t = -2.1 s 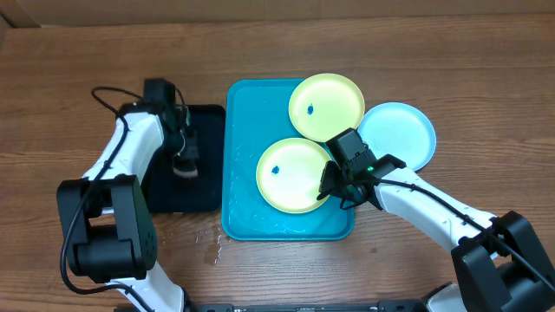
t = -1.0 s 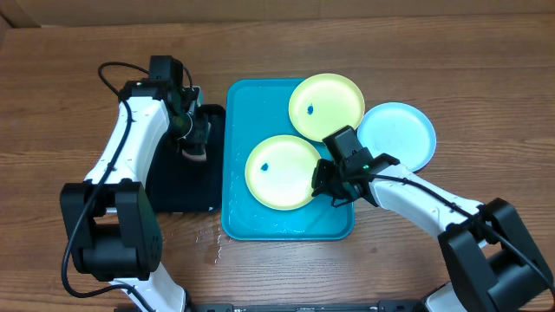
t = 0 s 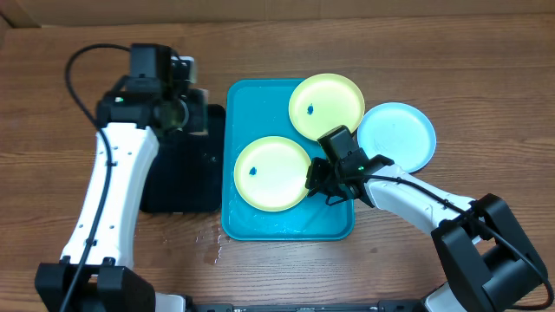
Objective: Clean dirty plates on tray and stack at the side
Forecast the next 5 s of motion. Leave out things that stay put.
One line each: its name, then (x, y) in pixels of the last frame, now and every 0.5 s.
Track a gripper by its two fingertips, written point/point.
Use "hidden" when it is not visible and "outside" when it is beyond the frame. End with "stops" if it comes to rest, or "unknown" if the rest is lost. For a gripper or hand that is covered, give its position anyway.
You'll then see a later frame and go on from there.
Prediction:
green sponge: (198, 113) (226, 128) (254, 143) (256, 149) (257, 154) (258, 151) (260, 155) (262, 161) (264, 166) (263, 166) (260, 164)
robot's left gripper: (199, 114)/(199, 114) (255, 149)/(255, 149) (251, 141)/(252, 141) (251, 145)/(251, 145) (256, 153)/(256, 153) (254, 148)/(254, 148) (260, 152)/(260, 152) (266, 166)/(266, 166) (263, 168)/(263, 168) stops

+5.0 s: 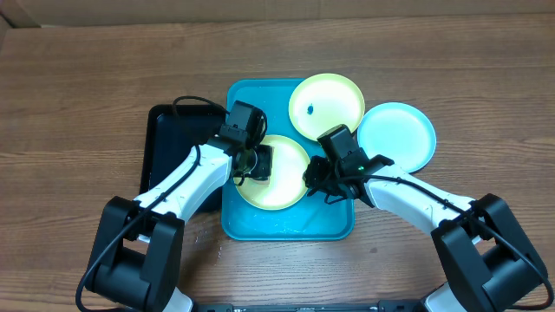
green sponge: (260, 164) (259, 164) (258, 151) (257, 145) (255, 149) (255, 154) (257, 157) (258, 161) (259, 163) stops
robot's left gripper: (261, 165)/(261, 165) (258, 168)/(258, 168) (255, 148)/(255, 148) (254, 144)/(254, 144) (252, 152)/(252, 152) (253, 154)/(253, 154) (255, 156)/(255, 156) (256, 157)/(256, 157) (264, 164)/(264, 164) (284, 153)/(285, 153) (257, 159)/(257, 159)

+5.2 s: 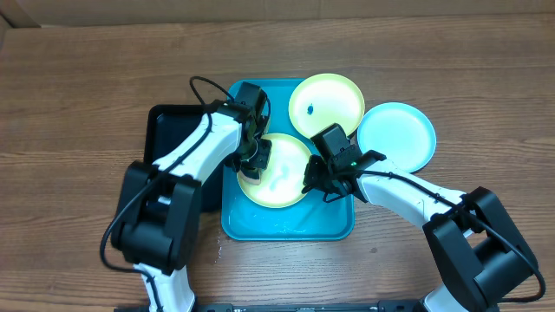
green sponge: (254, 165) (271, 174) (265, 157) (256, 163) (254, 167) (271, 173) (258, 159) (251, 167) (264, 158) (258, 162) (254, 167)
robot's left gripper: (255, 167)/(255, 167) (273, 177)/(273, 177) (264, 157)/(264, 157) (256, 163)/(256, 163) (254, 168)/(255, 168) (271, 174)/(271, 174) (257, 159)/(258, 159) (251, 168)/(251, 168) (274, 161)/(274, 161) (253, 164)/(253, 164) (258, 175)/(258, 175)

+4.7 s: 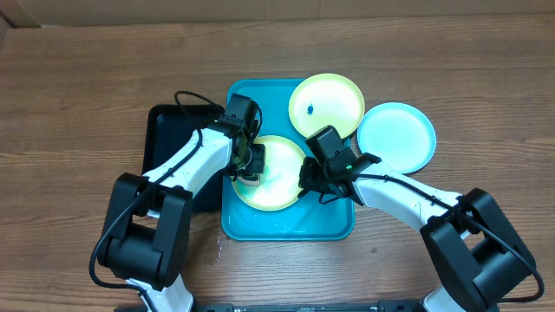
green sponge: (251, 166) (255, 168) (258, 169) (254, 168) (218, 158) (191, 155) (194, 174) stops
robot's left gripper: (251, 169)/(253, 169) (267, 162)/(267, 162) (255, 160)/(255, 160) (274, 173)/(274, 173) (222, 138)/(222, 138) (190, 157)/(190, 157) (182, 178)/(210, 172) (166, 144)/(208, 134) (145, 134)/(192, 121) (138, 137)/(186, 124) (109, 148)/(155, 127)

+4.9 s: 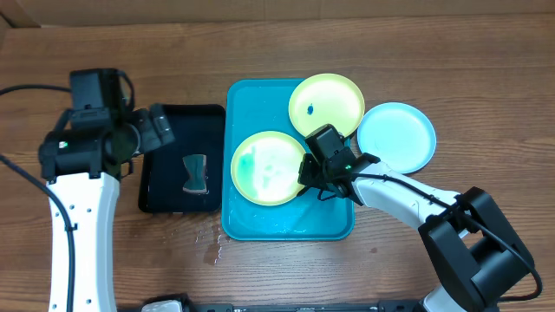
yellow plate: (269, 168) (269, 168) (269, 168) (268, 168) (268, 166) (273, 152) (243, 137) (201, 143) (176, 136) (165, 116) (156, 99)
robot's right gripper: (308, 173)/(309, 174) (308, 173)/(309, 173) (306, 172)/(311, 173) (307, 170)/(309, 171) (308, 172)/(308, 172) (314, 158)/(314, 158) (285, 138)/(286, 138) (248, 155)/(248, 155) (224, 127)/(224, 127) (204, 91)/(205, 91) (199, 92)/(200, 92)

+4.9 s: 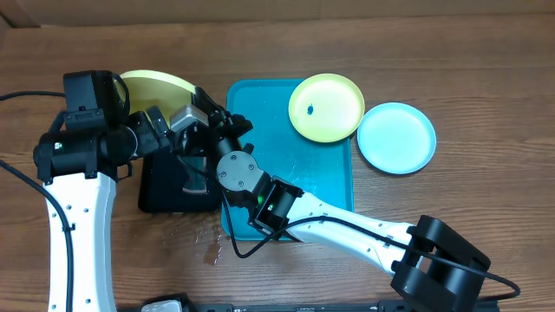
yellow plate: (156, 100) (154, 96) (160, 84) (165, 80) (191, 94) (239, 101) (298, 100) (369, 103) (399, 125) (395, 136) (395, 138)
robot's right gripper: (200, 92)/(200, 92) (199, 86)/(199, 86) (212, 79)/(212, 79) (219, 78)/(219, 78) (235, 92)/(235, 91) (256, 116)/(256, 116) (307, 110)/(307, 110) (407, 126)/(407, 126) (436, 148)/(436, 148) (431, 153)/(439, 162) (408, 140)/(441, 167)

